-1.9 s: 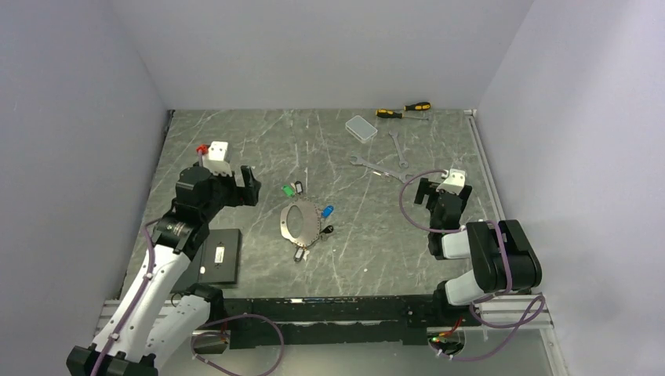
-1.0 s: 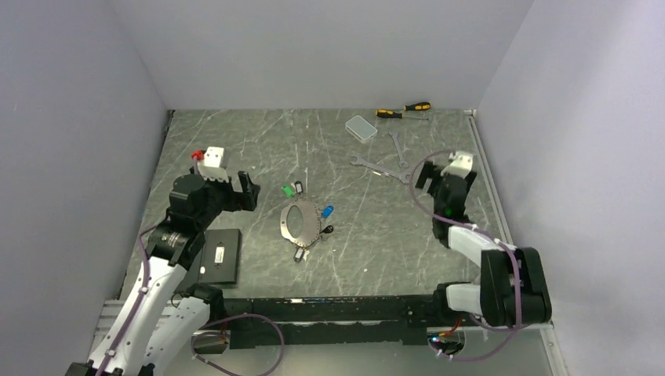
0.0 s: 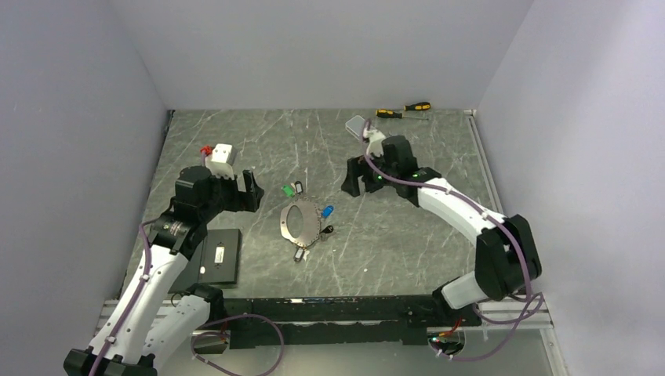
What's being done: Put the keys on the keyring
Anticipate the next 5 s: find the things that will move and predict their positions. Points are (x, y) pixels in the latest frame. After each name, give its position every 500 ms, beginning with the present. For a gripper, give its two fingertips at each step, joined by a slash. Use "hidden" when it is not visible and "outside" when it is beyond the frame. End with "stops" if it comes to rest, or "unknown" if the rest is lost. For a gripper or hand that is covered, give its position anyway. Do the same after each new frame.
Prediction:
large metal keyring: (300, 222) (300, 222) (300, 224) (300, 227) (300, 230) (294, 239) (286, 246) (302, 248) (310, 250) (315, 256) (313, 256)
key with green tag: (288, 191) (288, 191) (289, 192) (292, 195) (295, 198) (299, 204) (302, 215) (306, 214) (313, 227) (308, 242) hidden
robot's left gripper: (235, 186)/(263, 191) (235, 186)/(262, 191) (235, 186)/(262, 191) (235, 186)/(262, 191) (235, 186)/(262, 191) (235, 187)/(262, 191) (236, 187)/(263, 191) (245, 188)/(271, 194) (270, 190)/(288, 208) (289, 205)/(294, 223) (294, 215)/(296, 236)
robot's right gripper: (342, 188)/(361, 180) (320, 221)/(331, 211) (320, 221)/(327, 214) (320, 221)/(321, 219) (321, 233)/(321, 232) (317, 240)/(317, 240) (306, 251)/(306, 251) (317, 248)/(318, 248) (315, 240)/(315, 240) (320, 247)/(320, 246) (313, 244)/(313, 244)

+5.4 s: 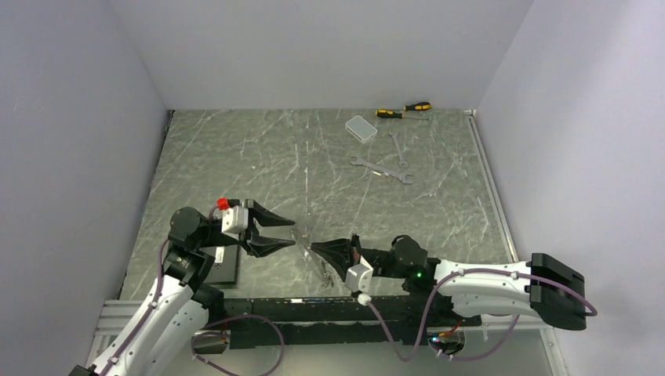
large metal keyring: (312, 256) (311, 256) (312, 258) (317, 259) (324, 247) (326, 238) (316, 231) (306, 224) stops
key with green tag: hidden (284, 240) (280, 249) (285, 259) (302, 239) hidden hidden hidden hidden hidden hidden
robot's left gripper: (294, 223)/(295, 241) (298, 232)/(298, 247) (298, 235)/(298, 246) (297, 229)/(298, 244) (294, 222)/(296, 239) (291, 218)/(294, 233) (282, 210)/(289, 224) (268, 200)/(279, 213) stops
robot's right gripper: (310, 247)/(310, 247) (308, 243)/(308, 243) (315, 245)/(315, 245) (317, 247)/(317, 246) (320, 235)/(320, 235) (330, 221)/(330, 221) (324, 230)/(324, 230) (313, 226)/(313, 226) (312, 222)/(312, 221) (320, 221)/(320, 220) (327, 225)/(329, 215)

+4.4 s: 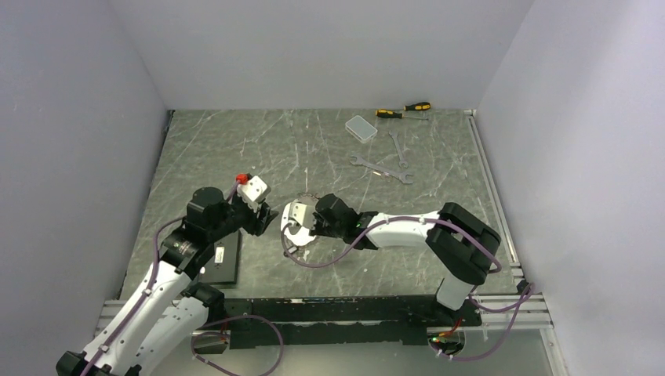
robot's left gripper: (265, 199)/(278, 212) (266, 200)/(279, 212) (265, 202)/(278, 213) (274, 216)/(282, 229) (285, 234)/(287, 247) (290, 237)/(290, 245) (291, 238)/(291, 245) (293, 240)/(293, 240) (294, 240)/(294, 240) (300, 238)/(300, 238) (302, 240)/(302, 240)
robot's right gripper: (320, 221)/(320, 220) (327, 224)/(329, 217) (310, 237)/(322, 212) (317, 209)/(340, 204) (325, 223)/(346, 221) (329, 227)/(347, 224) (331, 228)/(349, 224) (332, 230)/(350, 225) (333, 234)/(349, 224) (328, 252)/(335, 232) (316, 259)/(321, 235)

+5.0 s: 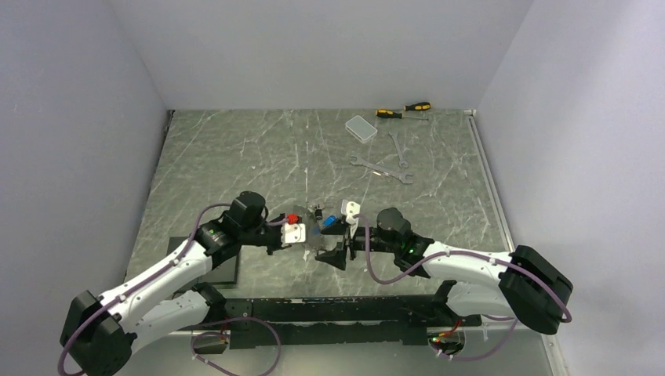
large metal keyring: (309, 228) (310, 238) (310, 240) (310, 240) (310, 240) (311, 243) (315, 247) (318, 254) stops
key with green tag: hidden (303, 233) (302, 235) (302, 235) (303, 237) (308, 246) (312, 248) (311, 241) stops
key with blue tag: (329, 221) (322, 242) (320, 248) (320, 249) (320, 249) (319, 251) (316, 260) hidden hidden (320, 260) (320, 261)
robot's right gripper: (315, 257)/(320, 233) (314, 244)/(317, 223) (310, 242)/(311, 229) (307, 240)/(307, 234) (306, 240)/(306, 240) (309, 239)/(309, 239) stops

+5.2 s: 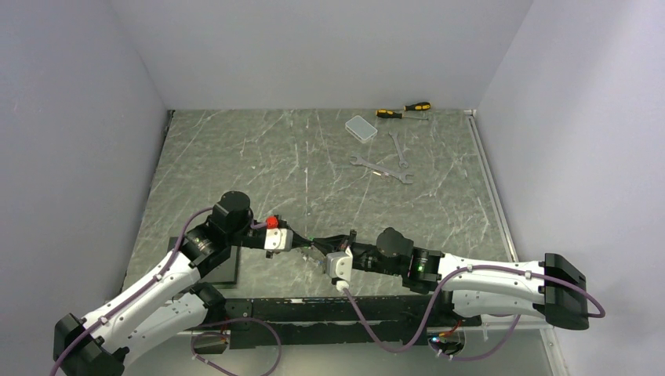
large metal keyring: (319, 256) (319, 256) (321, 247) (324, 239) (327, 232) (331, 226) (328, 229) (319, 240) (309, 249) (317, 250) (316, 246)
key with blue tag: (320, 262) hidden hidden hidden hidden hidden hidden hidden (305, 269) (325, 268) hidden
robot's left gripper: (311, 244)/(311, 244) (312, 242)/(312, 242) (317, 234)/(317, 234) (319, 226)/(319, 226) (319, 221)/(319, 221) (317, 219)/(317, 219) (317, 219)/(317, 219) (310, 229)/(310, 229) (310, 233)/(310, 233) stops
robot's right gripper: (312, 242)/(312, 242) (316, 249)/(318, 235) (320, 257)/(322, 241) (318, 252)/(321, 237) (310, 249)/(313, 236) (314, 231)/(319, 218) (328, 219)/(337, 207) (337, 229)/(349, 205) (325, 242)/(328, 220) (320, 234)/(321, 220) (317, 234)/(317, 227)

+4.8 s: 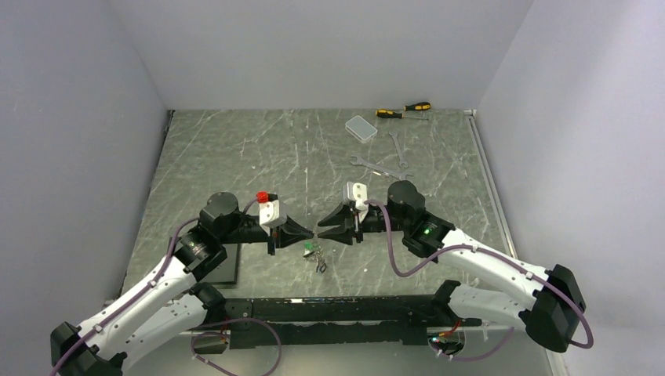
robot's left gripper: (313, 235)/(313, 235) (314, 234)/(314, 234) (309, 226)/(311, 244) (308, 223)/(310, 234) (316, 221)/(317, 231) (322, 225)/(322, 235) stops
robot's right gripper: (318, 235)/(318, 225) (316, 233)/(316, 233) (319, 235)/(319, 235) (323, 233)/(323, 232) (323, 234)/(323, 234) (324, 233)/(324, 233) (324, 231)/(324, 231) (325, 231)/(325, 231) (325, 231)/(325, 231) (325, 231)/(325, 231) (326, 232)/(330, 207)

